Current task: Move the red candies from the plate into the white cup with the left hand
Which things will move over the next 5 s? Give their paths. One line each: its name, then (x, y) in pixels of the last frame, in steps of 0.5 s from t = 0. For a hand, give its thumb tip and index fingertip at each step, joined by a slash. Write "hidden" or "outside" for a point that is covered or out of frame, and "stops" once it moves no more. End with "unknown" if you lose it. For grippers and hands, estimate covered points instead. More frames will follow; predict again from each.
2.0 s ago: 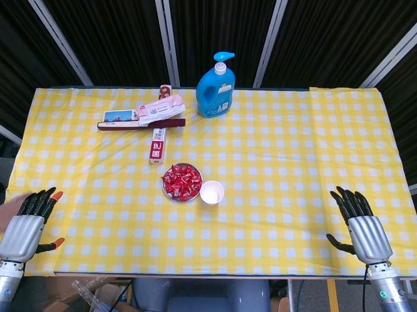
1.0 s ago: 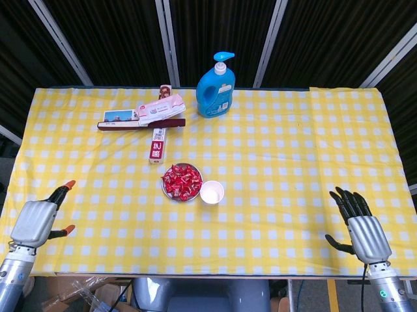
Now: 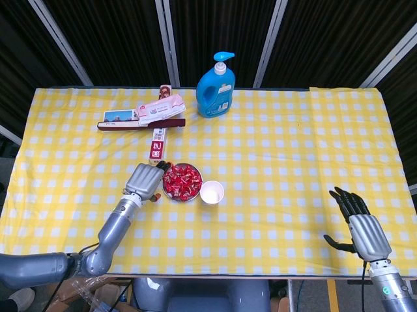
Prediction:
red wrapped candy: (168, 177) hidden hidden hidden hidden (154, 177) (154, 177) (154, 177) (154, 177) hidden (154, 177)
red wrapped candy: (180, 183) (180, 183) (180, 183) (180, 184) (179, 178) (189, 176) (208, 188) (212, 194) stops
left robot hand: (160, 195)/(171, 165) (170, 195)/(181, 166) (173, 196)/(183, 172) (177, 190)/(182, 179) (177, 181)/(181, 174) (188, 180)/(192, 172) (205, 193)/(211, 182) (204, 196)/(214, 178) (192, 193)/(204, 166) (172, 197)/(185, 168) (174, 197)/(185, 173)

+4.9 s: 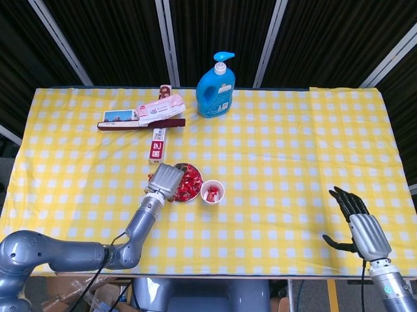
red wrapped candy: (186, 178) (184, 183) (182, 181) (187, 175) (202, 182) (211, 189) stops
left robot hand: (173, 198)/(185, 172) (178, 194)/(185, 178) (179, 185)/(183, 177) (184, 180)/(189, 170) (198, 187)/(203, 178) (205, 196)/(215, 180) (197, 195)/(208, 172) (174, 196)/(186, 168) (174, 201)/(185, 175) (180, 195)/(188, 181) (180, 191)/(186, 180)

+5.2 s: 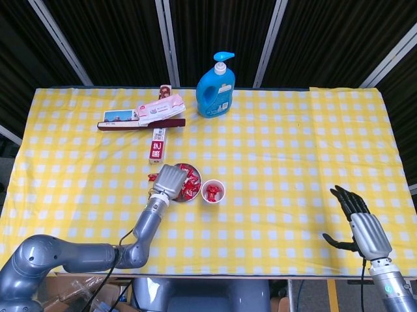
red wrapped candy: (154, 177) hidden (154, 177) (154, 177) (154, 177) hidden (154, 177) (155, 178) (155, 180) (159, 176) (193, 181)
red wrapped candy: (184, 185) (182, 177) (202, 183) (215, 187) (217, 187) stops
left robot hand: (180, 190)/(185, 180) (178, 182)/(183, 172) (198, 187)/(203, 178) (208, 196)/(217, 178) (195, 189)/(204, 168) (160, 184)/(169, 161) (144, 188)/(149, 168) (150, 187)/(155, 171) (153, 185)/(155, 176) (157, 181)/(160, 170) (190, 188)/(196, 175)

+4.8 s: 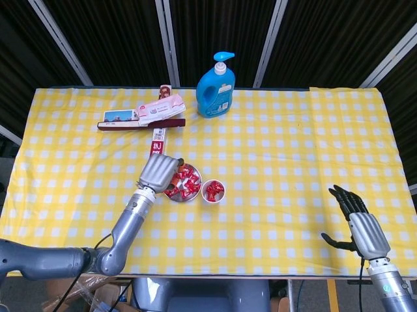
red wrapped candy: (177, 176) (216, 189) stops
left robot hand: (175, 183)/(180, 169) (212, 195)/(218, 184) (211, 198)/(220, 181) (202, 190)/(212, 166) (172, 192)/(181, 166) (162, 193)/(170, 172) (165, 193)/(171, 175) (167, 193)/(172, 178) (169, 192)/(174, 178) (171, 194)/(177, 176) (175, 198)/(182, 180)

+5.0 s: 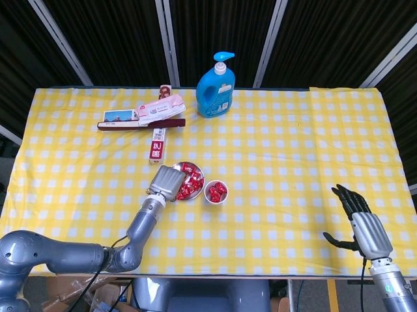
red wrapped candy: hidden hidden (180, 192) (182, 181) (201, 181) (217, 188) (213, 189) stops
left robot hand: (175, 198)/(182, 180) (173, 201)/(180, 183) (176, 201)/(182, 185) (179, 187)/(184, 177) (196, 185)/(201, 174) (213, 194)/(220, 183) (205, 189)/(213, 170) (169, 189)/(178, 166) (166, 192)/(172, 171) (172, 192)/(176, 176) (173, 193)/(177, 180)

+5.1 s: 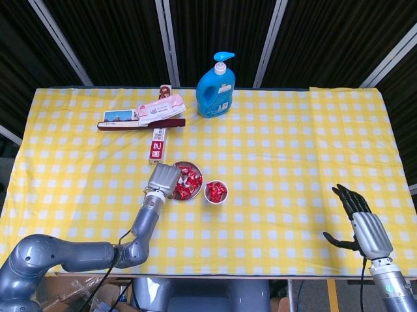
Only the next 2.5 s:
red wrapped candy: (176, 187) (181, 185) (199, 183) (220, 193) stops
left robot hand: (173, 194)/(177, 181) (179, 190)/(182, 180) (197, 188)/(201, 177) (216, 198)/(222, 187) (214, 201)/(225, 179) (192, 189)/(200, 159)

